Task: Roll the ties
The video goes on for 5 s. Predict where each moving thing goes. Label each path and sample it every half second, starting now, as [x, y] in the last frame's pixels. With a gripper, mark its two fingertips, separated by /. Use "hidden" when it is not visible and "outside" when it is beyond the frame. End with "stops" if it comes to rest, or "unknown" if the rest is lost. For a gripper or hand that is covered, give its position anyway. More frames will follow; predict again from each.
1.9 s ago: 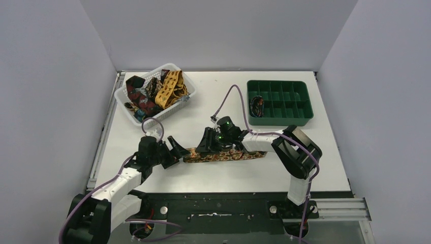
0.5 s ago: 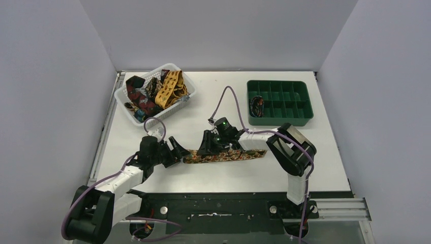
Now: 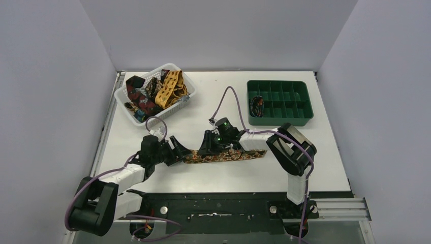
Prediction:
leopard-patterned tie: [224, 156] [224, 156] [224, 156] [218, 154] [212, 152] stops
robot's left gripper: [182, 157]/[191, 152] [187, 157]/[192, 154] [187, 157]/[189, 156] [177, 154]/[179, 153] [172, 152]/[176, 151] [175, 150]/[179, 150] [188, 149]/[194, 150] [194, 151]/[206, 153] [182, 139]/[198, 137] [164, 155]/[179, 146] [167, 159]/[181, 150]
robot's right gripper: [198, 154]/[202, 155] [199, 154]/[202, 155] [198, 154]/[202, 155] [203, 143]/[209, 144] [209, 142]/[216, 143] [215, 142]/[222, 143] [223, 140]/[230, 142] [223, 138]/[231, 141] [211, 137]/[222, 139] [195, 148]/[206, 149] [196, 147]/[204, 147]

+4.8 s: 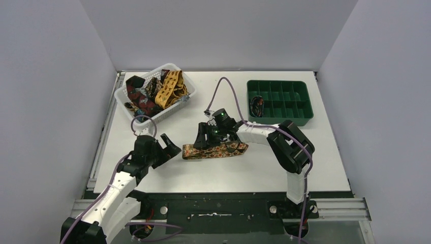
robot's left gripper: [166, 158]/[180, 149] [170, 158]/[183, 150] [167, 157]/[181, 148] [163, 157]/[176, 146] [164, 157]/[177, 147] [167, 161]/[179, 151] [173, 157]/[185, 148] [177, 156]/[188, 148] [178, 155]/[189, 148] [183, 153]/[193, 147] [188, 152]/[196, 147]
robot's right gripper: [194, 147]/[203, 146] [200, 146]/[206, 145] [194, 140]/[204, 134] [187, 138]/[190, 134] [187, 144]/[190, 142] [189, 150]/[192, 147] [202, 145]/[211, 142] [199, 146]/[207, 146] [200, 149]/[205, 149] stops

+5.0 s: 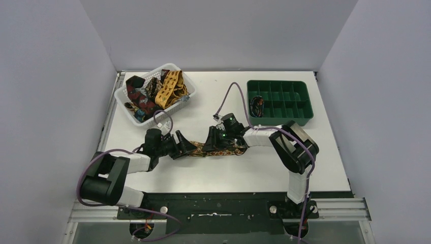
leopard-patterned tie: [215, 149] [216, 148] [216, 147] [212, 148] [205, 152] [203, 153] [201, 154] [197, 153] [196, 153] [198, 152] [201, 152]
robot's left gripper: [189, 152]/[197, 147] [193, 151]/[197, 148] [191, 151]/[195, 149] [187, 152]/[192, 149] [177, 152]/[183, 151] [174, 152]/[180, 151] [172, 150]/[178, 148] [169, 149]/[175, 148] [169, 145]/[176, 146] [172, 146]/[178, 147] [181, 146]/[187, 147]
robot's right gripper: [203, 149]/[207, 150] [204, 148]/[208, 149] [214, 141]/[220, 141] [216, 148]/[221, 147] [213, 147]/[219, 146] [212, 154]/[216, 153] [212, 154]/[217, 153] [210, 150]/[216, 148] [223, 142]/[230, 142] [227, 140]/[234, 141] [228, 140]/[235, 141]

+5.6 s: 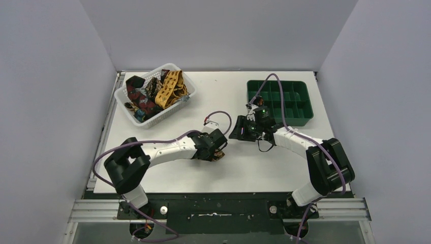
robot's left gripper: [192, 149]/[204, 153] [173, 140]/[189, 137] [159, 156]/[174, 146] [159, 156]/[173, 145] [160, 157]/[173, 145] [161, 157]/[174, 146] [161, 157]/[174, 146] [163, 157]/[175, 146] [164, 158]/[176, 147] [168, 158]/[179, 147] [169, 155]/[180, 145]
robot's right gripper: [230, 137]/[238, 138] [216, 134]/[227, 134] [197, 138]/[211, 125] [192, 145]/[202, 129] [187, 160]/[190, 140] [185, 159]/[188, 139] [185, 151]/[188, 131] [190, 156]/[191, 138] [191, 159]/[192, 148] [191, 160]/[193, 142] [198, 136]/[210, 123]

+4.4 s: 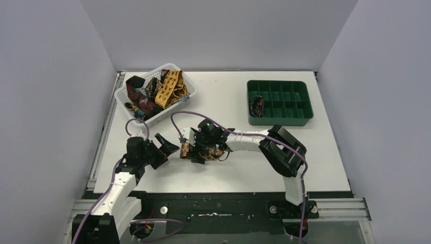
leopard-patterned tie: [201, 152] [201, 152] [201, 152] [201, 152] [202, 152] [202, 152] [201, 150] [199, 147] [200, 146] [206, 146] [211, 145]
robot's left gripper: [167, 158]/[178, 147] [169, 155]/[180, 145] [170, 155]/[181, 146] [174, 155]/[184, 147] [180, 154]/[191, 148] [185, 152]/[193, 148] [185, 149]/[190, 147] [182, 144]/[188, 143] [184, 141]/[191, 142] [197, 141]/[206, 144] [204, 141]/[215, 145]
robot's right gripper: [191, 161]/[193, 144] [196, 137]/[208, 123] [202, 141]/[210, 141] [196, 144]/[202, 145] [199, 148]/[203, 149] [200, 148]/[204, 148] [203, 145]/[209, 146] [215, 148]/[221, 148] [227, 139]/[233, 140] [235, 138]/[241, 139] [238, 137]/[244, 139]

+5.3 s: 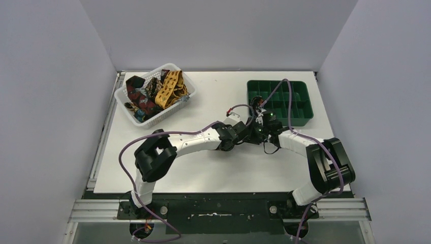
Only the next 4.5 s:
robot's left gripper: [211, 138]/[216, 141] [213, 138]/[218, 142] [217, 142]/[223, 150] [224, 136]/[236, 146] [190, 135]/[208, 137] [197, 139]/[213, 139] [203, 137]/[217, 138] [210, 139]/[223, 140] [217, 141]/[226, 140] [218, 142]/[225, 141]
robot's right gripper: [238, 138]/[243, 140] [241, 140]/[245, 142] [254, 136]/[258, 140] [251, 133]/[257, 139] [229, 132]/[239, 136] [226, 137]/[236, 140] stops

